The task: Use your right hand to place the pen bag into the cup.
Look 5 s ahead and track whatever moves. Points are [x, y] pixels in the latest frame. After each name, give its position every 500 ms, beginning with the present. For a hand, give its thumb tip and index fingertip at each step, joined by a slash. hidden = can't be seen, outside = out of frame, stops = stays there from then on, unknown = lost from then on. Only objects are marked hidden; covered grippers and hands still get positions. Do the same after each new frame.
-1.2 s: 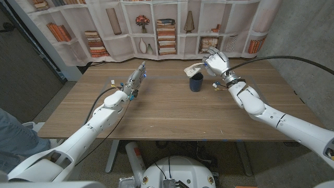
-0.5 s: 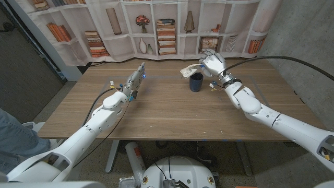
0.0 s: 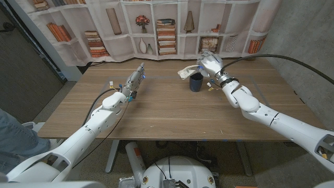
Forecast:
right robot hand: [197, 67]/[198, 62] [196, 69]/[197, 64] [196, 72]/[197, 67] [196, 73]/[197, 67] [197, 74]/[198, 67] [198, 75]/[198, 66] [198, 75]/[197, 64] [197, 74]/[197, 63] [198, 72]/[198, 61] [198, 69]/[201, 58] [198, 68]/[203, 57]

